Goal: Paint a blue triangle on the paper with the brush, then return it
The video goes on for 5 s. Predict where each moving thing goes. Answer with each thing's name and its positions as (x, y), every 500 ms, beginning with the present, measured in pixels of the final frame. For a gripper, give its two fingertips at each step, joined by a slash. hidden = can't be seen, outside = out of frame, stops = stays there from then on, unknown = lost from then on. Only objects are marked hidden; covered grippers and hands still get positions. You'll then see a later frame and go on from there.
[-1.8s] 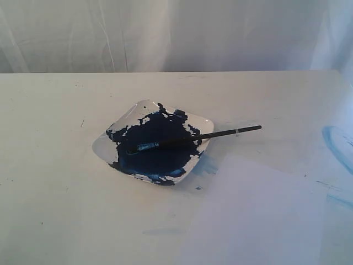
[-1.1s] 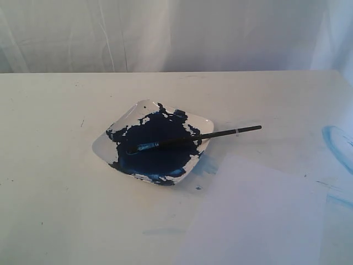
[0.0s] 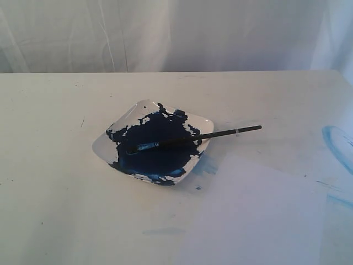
black paintbrush: (194, 139) (194, 139) (194, 139) (194, 139) (194, 139) (194, 139) (194, 139) (194, 139) (194, 139) (190, 117) (186, 90)
robot's left gripper: outside outside (44, 138)/(46, 139) (82, 143)/(83, 143) (84, 145)/(85, 145) (84, 145)/(85, 145) (84, 145)/(85, 145) (84, 145)/(85, 145) (84, 145)/(85, 145) (84, 146)/(86, 147) (85, 147)/(86, 148)
robot's right gripper: outside outside (258, 111)/(258, 111) (228, 129)/(233, 142) (220, 122)/(225, 140) (216, 124)/(221, 141) (218, 123)/(223, 140) (218, 128)/(222, 143) (219, 134)/(219, 138) (221, 126)/(222, 130) (226, 65)/(229, 69)

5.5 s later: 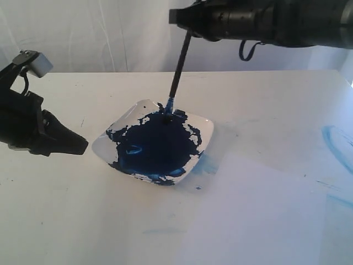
black paintbrush: (181, 62) (169, 71) (160, 73) (158, 59) (159, 39) (196, 31) (268, 58) (299, 94) (286, 109) (263, 114) (256, 121)
robot's left gripper: (85, 149)/(86, 149) (85, 149)/(86, 149) (85, 149)/(86, 149) (85, 149)/(86, 149) (85, 149)/(86, 149) (114, 153)/(114, 154) (200, 219)/(202, 221) (213, 257)/(215, 258) (206, 262)/(207, 263) stops
robot's right gripper: (175, 23)/(180, 23) (151, 59)/(155, 58) (145, 53)/(149, 52) (143, 33)/(147, 32) (139, 40)/(143, 38) outside (262, 5)/(268, 4) (285, 58)/(291, 58) (274, 74)/(279, 74) (249, 82)/(254, 82) (230, 94)/(234, 94)

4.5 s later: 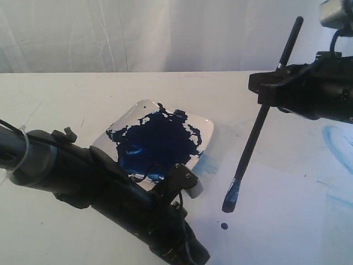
black paintbrush: (263, 114) (256, 121) (248, 127) (242, 132) (239, 135) (236, 140) (241, 139) (254, 135) (276, 129) (287, 113) (258, 98)
robot's left gripper: (206, 262)/(207, 264) (205, 264)/outside (203, 262)/(204, 264) (192, 257)/(194, 259) outside outside stops
robot's right gripper: (249, 82)/(254, 82) (230, 94)/(234, 94) (226, 100)/(230, 100) (226, 100)/(230, 99) (226, 101)/(230, 100) (221, 107)/(225, 106) (225, 108)/(229, 107) (242, 107)/(246, 105) (259, 103)/(264, 102) (272, 86)/(277, 84) (239, 71)/(244, 70)

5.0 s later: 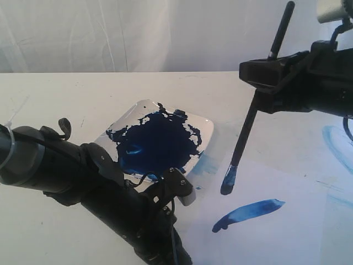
black paintbrush: (258, 98) (262, 120) (260, 122) (258, 127) (255, 134) (253, 139) (253, 132) (248, 136) (244, 139) (241, 141) (241, 141)
robot's right gripper: (239, 71)/(244, 70) (247, 90)/(253, 89) (240, 92)/(246, 91) (249, 103)/(255, 103) (250, 101)/(256, 102) (247, 106)/(253, 107) (247, 100)/(253, 101) (234, 103)/(240, 102) (231, 109)/(237, 108) stops

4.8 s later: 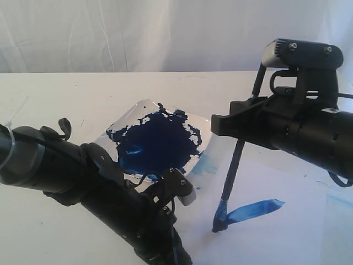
black paintbrush: (241, 140) (241, 143) (241, 146) (250, 146) (261, 146) (271, 146) (250, 142) (245, 144) (249, 150) (274, 153) (292, 153)
robot's right gripper: (232, 108)/(238, 108) (232, 110)/(237, 110) (231, 111)/(237, 110) (232, 113)/(238, 113) (264, 112)/(270, 111) (261, 112)/(267, 112) (237, 111)/(243, 111) (234, 113)/(240, 112) (238, 121)/(244, 120) (265, 120)/(271, 119) (285, 120)/(292, 119)

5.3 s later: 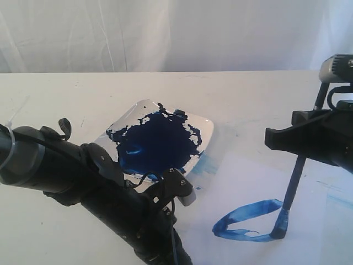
black paintbrush: (303, 153) (322, 146) (325, 135) (328, 135) (331, 137) (317, 106) (301, 75) (279, 76) (298, 109) (314, 133) (315, 141)
robot's right gripper: (296, 118)/(303, 118) (318, 115)/(326, 115) (330, 97)/(337, 98) (329, 94)/(336, 95) (333, 106)/(341, 106) (338, 88)/(345, 87) (288, 44)/(296, 43) (277, 36)/(283, 36) (284, 71)/(289, 71) (306, 97)/(311, 97) (306, 102)/(311, 102)

